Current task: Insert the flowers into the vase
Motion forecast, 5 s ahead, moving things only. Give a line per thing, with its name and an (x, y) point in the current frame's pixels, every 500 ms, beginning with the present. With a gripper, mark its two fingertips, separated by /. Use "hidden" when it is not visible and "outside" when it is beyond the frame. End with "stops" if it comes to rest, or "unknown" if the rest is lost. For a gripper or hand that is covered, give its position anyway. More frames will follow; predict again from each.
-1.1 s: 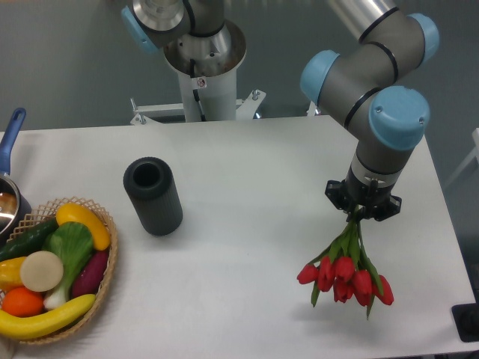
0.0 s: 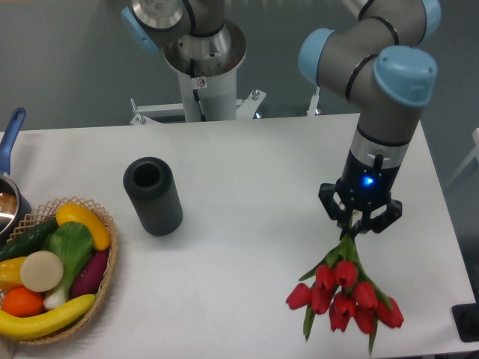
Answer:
red tulip bouquet: (345, 288) (298, 282) (206, 206) (154, 147) (101, 89) (81, 69) (84, 81) (92, 99) (101, 116) (109, 138) (111, 166)
gripper: (349, 234)/(349, 234) (312, 251)/(312, 251) (218, 196)/(218, 196) (162, 144)/(162, 144) (130, 116)/(130, 116) (112, 103)/(112, 103) (116, 115)/(116, 115) (121, 126)/(121, 126) (126, 140)/(125, 138) (135, 158)/(132, 155) (141, 168)/(131, 155)

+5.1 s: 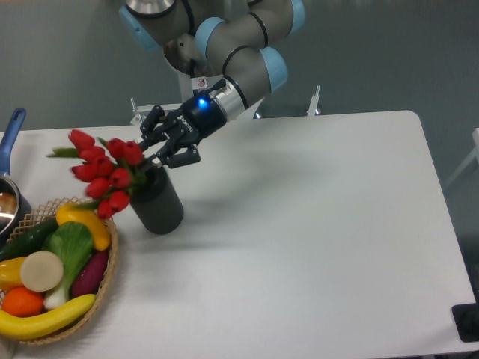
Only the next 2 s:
red tulip bouquet: (111, 172) (117, 173) (122, 165) stops
gripper: (142, 169)/(131, 155) (146, 171)/(132, 154) (166, 154)/(137, 125) (182, 148)/(151, 123) (279, 155)/(240, 140)

